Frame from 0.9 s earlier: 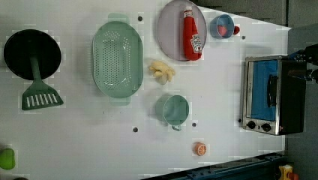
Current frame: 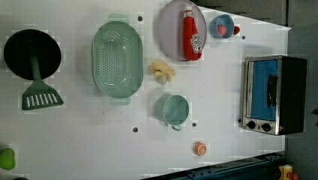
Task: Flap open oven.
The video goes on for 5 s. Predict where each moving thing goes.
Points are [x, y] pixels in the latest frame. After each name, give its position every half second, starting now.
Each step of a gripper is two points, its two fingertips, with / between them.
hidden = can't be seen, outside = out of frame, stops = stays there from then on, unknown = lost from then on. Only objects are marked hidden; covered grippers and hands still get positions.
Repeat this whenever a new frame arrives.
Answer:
blue toaster oven door with black handle: [263, 90] [263, 90] [263, 90] [263, 90] [263, 90] [263, 90] [263, 90] [260, 90] [253, 90] [246, 89] [243, 89]
robot gripper: [312, 112]/[314, 125] [294, 112]/[296, 119] [288, 107]/[289, 109] [285, 94]/[287, 96] [283, 97]/[285, 98] [279, 95]/[280, 97] [274, 92]/[275, 94] [266, 90]/[268, 92] [251, 90]/[253, 92] [237, 90]/[238, 92] [232, 90]/[233, 92]

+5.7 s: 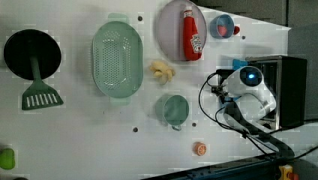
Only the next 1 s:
robot gripper: [225, 89]/[226, 92] [229, 75]/[232, 78] [260, 69]/[262, 73]

